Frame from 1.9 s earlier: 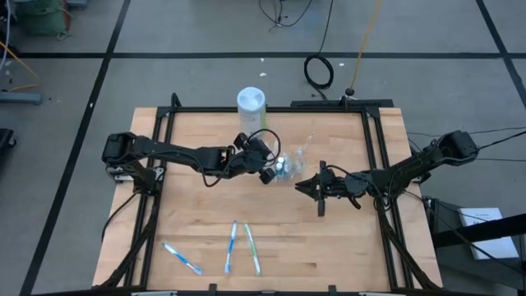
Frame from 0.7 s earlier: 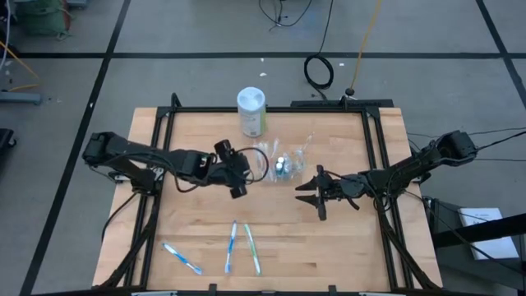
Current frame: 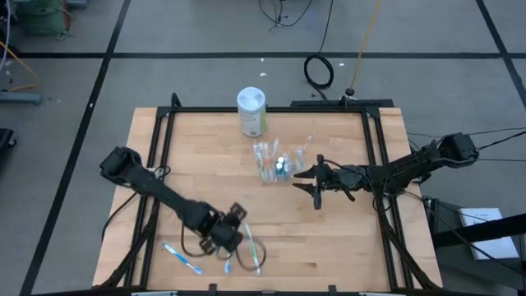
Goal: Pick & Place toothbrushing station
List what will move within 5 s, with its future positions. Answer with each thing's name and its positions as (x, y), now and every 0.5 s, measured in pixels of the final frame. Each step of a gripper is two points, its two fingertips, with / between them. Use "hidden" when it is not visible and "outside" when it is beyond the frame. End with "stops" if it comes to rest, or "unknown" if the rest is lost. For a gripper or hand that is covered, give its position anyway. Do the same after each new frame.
blue and white toothbrush: (231, 247) (233, 247) (238, 248) (266, 230) (269, 204) (272, 178) (274, 157) stops
robot's left gripper: (238, 226)/(231, 234) (238, 243)/(231, 244) (237, 241)/(235, 242) (256, 219)/(256, 219) (278, 177)/(278, 178) (274, 164)/(274, 165) (271, 165)/(272, 166) (270, 168)/(271, 170) (272, 170)/(273, 172) (267, 164)/(273, 173) (260, 184)/(261, 194)

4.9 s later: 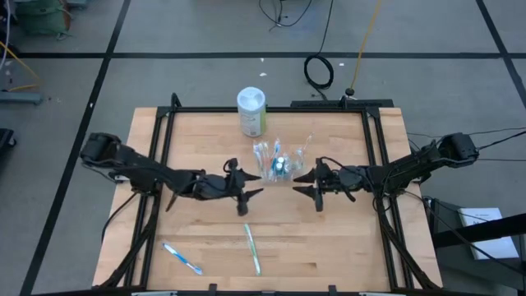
green and white toothbrush: (252, 249) (254, 250) (255, 250) (257, 248) (266, 240) (276, 221) (285, 203) (289, 204) (289, 201) (289, 198) (293, 195)
robot's left gripper: (262, 179)/(264, 189) (245, 223)/(247, 229) (247, 235)/(251, 239) (254, 227)/(256, 230) (265, 223)/(265, 223) (280, 202)/(280, 202) (289, 192)/(289, 192) (289, 192)/(289, 192) (290, 188)/(290, 188) (289, 192)/(289, 194) (265, 186)/(266, 193)
robot's right gripper: (293, 187)/(293, 180) (293, 191)/(293, 184) (293, 191)/(293, 185) (293, 191)/(293, 185) (293, 191)/(293, 185) (293, 191)/(293, 185) (288, 194)/(288, 188) (287, 195)/(287, 188) (288, 197)/(287, 192) (288, 195)/(288, 194) (291, 192)/(291, 192)

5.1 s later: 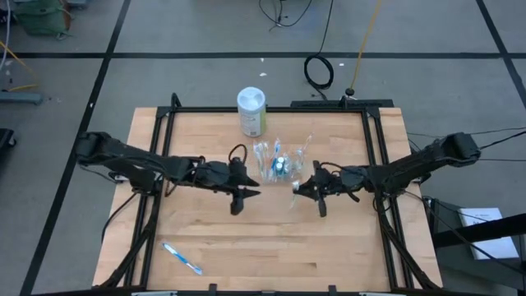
green and white toothbrush: (294, 194) (305, 160) (298, 156) stops
blue and white toothbrush: (182, 258) (182, 258) (182, 258) (182, 258) (182, 258) (182, 258) (182, 258) hidden hidden (219, 237) (243, 211)
robot's left gripper: (260, 185)/(261, 192) (255, 179)/(257, 186) (254, 183)/(256, 190) (250, 186)/(252, 193) (249, 188)/(251, 195) (233, 215)/(234, 223) (208, 256)/(205, 264) (191, 263)/(188, 271) (193, 264)/(192, 265) (223, 244)/(223, 244) (270, 201)/(270, 202)
robot's right gripper: (293, 191)/(293, 190) (306, 153)/(307, 152) (298, 149)/(298, 149) (297, 151)/(298, 149) (297, 157)/(300, 153) (303, 154)/(305, 150) (302, 156)/(305, 151) (302, 155)/(304, 150) (301, 153)/(303, 148) (299, 151)/(302, 146) (291, 164)/(291, 158)

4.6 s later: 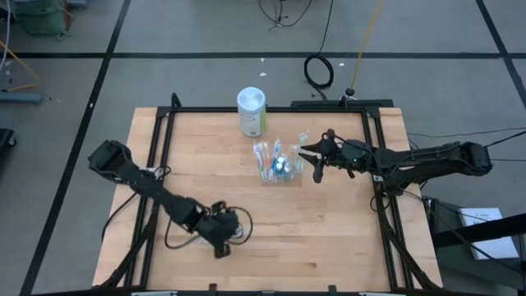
blue and white toothbrush: (219, 237) (249, 205) (279, 173) (279, 173) (279, 173) (280, 172) (295, 158) (301, 153) stops
robot's left gripper: (235, 234)/(235, 235) (274, 195)/(274, 195) (280, 173)/(280, 173) (281, 171)/(281, 171) (281, 171)/(281, 172) (280, 172)/(280, 174) (278, 169)/(280, 178) stops
robot's right gripper: (299, 152)/(301, 147) (289, 165)/(289, 159) (290, 174)/(288, 168) (281, 176)/(280, 170) (279, 174)/(279, 170) (281, 173)/(281, 172) (298, 155)/(298, 154) (305, 148)/(306, 148) (301, 155)/(302, 154) stops

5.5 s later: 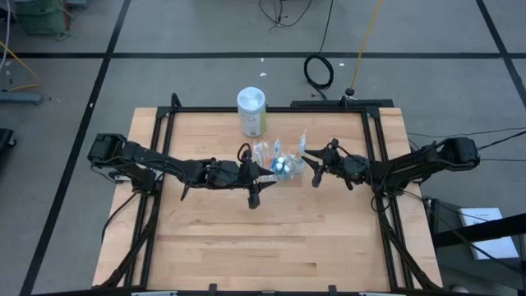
robot's left gripper: (275, 173)/(276, 182) (272, 174)/(273, 183) (247, 164)/(248, 173) (219, 152)/(220, 161) (196, 151)/(196, 160) (180, 151)/(180, 160) (182, 154)/(182, 163) (200, 164)/(200, 173) (204, 167)/(204, 176) stops
robot's right gripper: (301, 156)/(304, 151) (299, 164)/(301, 159) (309, 165)/(310, 159) (325, 156)/(325, 150) (338, 157)/(338, 151) (350, 158)/(350, 151) (353, 158)/(352, 153) (337, 171)/(336, 165) (333, 173)/(331, 168) (328, 178)/(327, 174) (328, 178)/(327, 174)

